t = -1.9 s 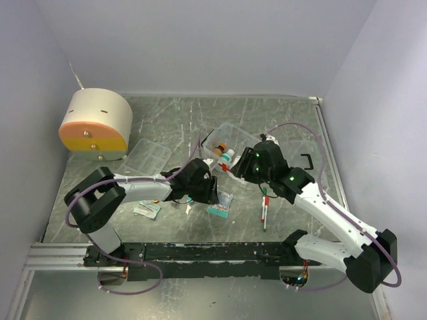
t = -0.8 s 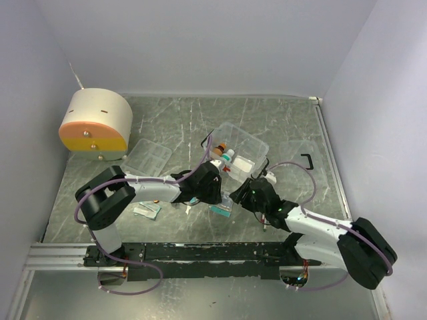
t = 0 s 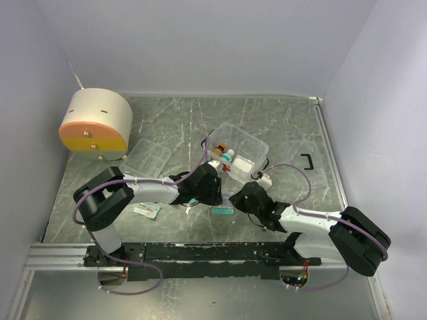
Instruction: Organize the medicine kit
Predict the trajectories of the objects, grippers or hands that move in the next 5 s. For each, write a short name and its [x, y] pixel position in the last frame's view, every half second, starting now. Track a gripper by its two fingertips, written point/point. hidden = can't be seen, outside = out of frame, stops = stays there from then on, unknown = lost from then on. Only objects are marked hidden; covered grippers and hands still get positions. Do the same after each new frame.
clear bag with teal header 1: [223, 203] [221, 196] [229, 179] [237, 162] [240, 160] [241, 163] [242, 166] stops
robot's left gripper: [215, 200]/[221, 202] [193, 177]/[206, 180] [146, 151]/[164, 152] [139, 153]/[158, 154] [140, 155]/[159, 156] [142, 155]/[161, 156] [139, 155]/[159, 156] [167, 165]/[185, 169] [188, 189]/[194, 190] [191, 198]/[194, 198] [191, 198]/[193, 199]
robot's right gripper: [231, 198]/[231, 198] [228, 191]/[229, 191] [233, 159]/[234, 159] [249, 145]/[250, 145] [249, 149]/[250, 150] [246, 157]/[247, 157] [243, 152]/[252, 156] [236, 140]/[246, 144] [212, 172]/[219, 173] [211, 191]/[215, 192] [208, 191]/[211, 192]

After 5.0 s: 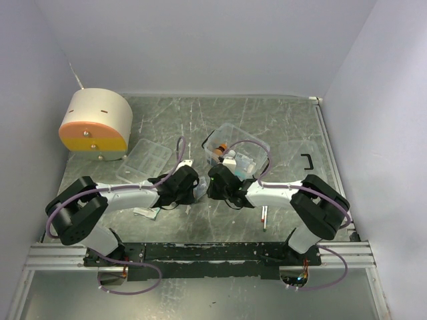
clear bag with teal header 2: [197, 190] [195, 190] [193, 192] [192, 194] [197, 190] [208, 179] [231, 158] [246, 150] [243, 161] stops
robot's left gripper: [191, 198]/[193, 198] [191, 198]/[192, 198] [189, 200]/[190, 200] [188, 201]/[188, 201] [185, 203]/[185, 203] [184, 186]/[187, 186] [164, 162]/[171, 163] [163, 163]/[170, 165] [167, 165]/[174, 166] [169, 165]/[175, 166] [162, 173]/[177, 173]
robot's right gripper: [208, 191]/[211, 192] [210, 188]/[211, 188] [202, 187]/[211, 189] [197, 183]/[200, 183] [205, 179]/[206, 179] [216, 161]/[216, 161] [245, 127]/[245, 127] [248, 135]/[248, 134] [242, 148]/[242, 148] [240, 153]/[246, 146] [241, 125]/[250, 121]

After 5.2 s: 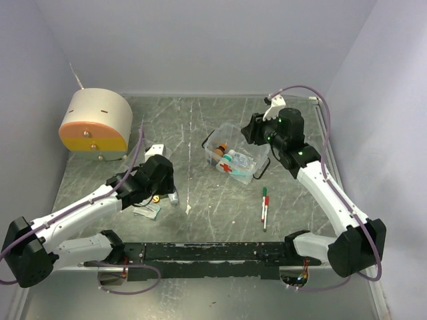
white roll with blue label: [172, 193] [172, 193] hidden hidden hidden [199, 179] [201, 179] [202, 177] hidden hidden hidden
robot's left gripper: [157, 184]/[172, 183] [163, 193]/[174, 192] [167, 198]/[177, 196] [172, 198]/[176, 197] [187, 187]/[191, 187] [194, 189]/[197, 190] [197, 189]/[199, 191] [192, 186]/[199, 189] [161, 165]/[178, 168] [136, 171]/[158, 173] [134, 172]/[156, 174]
robot's right gripper: [242, 129]/[251, 128] [240, 136]/[247, 136] [239, 147]/[246, 148] [234, 169]/[241, 169] [213, 193]/[221, 194] [198, 180]/[207, 181] [198, 175]/[205, 176] [198, 177]/[201, 177] [219, 139]/[224, 139] [229, 125]/[234, 123] [225, 127]/[229, 124]

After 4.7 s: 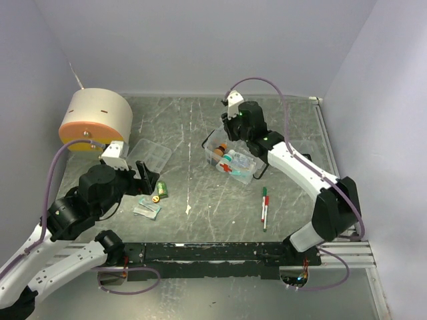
robot's left gripper: [135, 171]/[157, 173] [134, 172]/[156, 174] [136, 172]/[158, 174] [136, 172]/[158, 174] [136, 172]/[158, 174] [136, 172]/[158, 175] [136, 172]/[158, 175] [136, 172]/[158, 175] [139, 173]/[160, 176] [141, 174]/[163, 177] [147, 179]/[169, 180]
robot's right gripper: [226, 127]/[231, 125] [224, 130]/[227, 127] [226, 136]/[229, 133] [228, 140]/[232, 137] [235, 143]/[239, 141] [237, 143]/[242, 140] [231, 144]/[241, 137] [236, 136]/[244, 133] [240, 150]/[250, 150] [243, 154]/[252, 153] [240, 140]/[252, 141]

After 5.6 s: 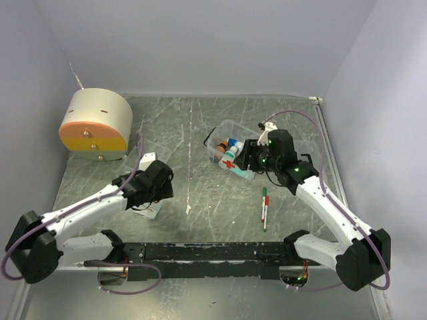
small green box: hidden [162, 189] [162, 189] [162, 189] hidden hidden hidden hidden [140, 156] [137, 159] hidden
robot's left gripper: [148, 195]/[168, 191] [152, 189]/[170, 186] [156, 187]/[168, 185] [158, 189]/[167, 188] [155, 182]/[163, 181] [152, 148]/[160, 147] [145, 144]/[153, 146] [139, 146]/[146, 149] [135, 151]/[144, 156] [139, 146]/[152, 151] [152, 166]/[170, 168]
robot's right gripper: [235, 161]/[246, 160] [228, 166]/[238, 165] [223, 168]/[231, 166] stops

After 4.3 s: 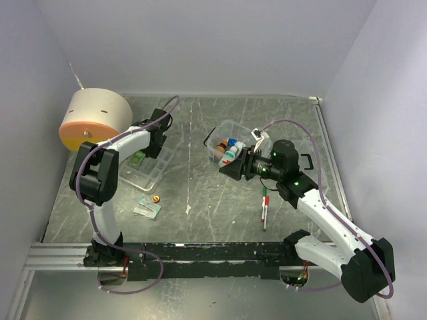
small green box: [137, 159] hidden hidden hidden hidden [158, 170] stops
clear divided tray: [146, 166] [145, 167] [144, 168] [155, 170] [165, 171] [172, 171] stops
robot's left gripper: [134, 149]/[148, 155] [152, 157]/[170, 159] [152, 169]/[170, 170] [163, 168]/[176, 169] [180, 172]/[197, 174] [168, 158]/[185, 158] [120, 152]/[139, 148] [100, 171]/[120, 166] [99, 172]/[119, 166] [95, 174]/[116, 167] [95, 174]/[116, 167]
robot's right gripper: [220, 169]/[227, 167] [221, 169]/[227, 167] [221, 169]/[227, 167] [221, 168]/[228, 166] [221, 167]/[228, 166] [210, 174]/[218, 172] [172, 197]/[180, 195] [157, 201]/[163, 199] [153, 201]/[160, 197] stops

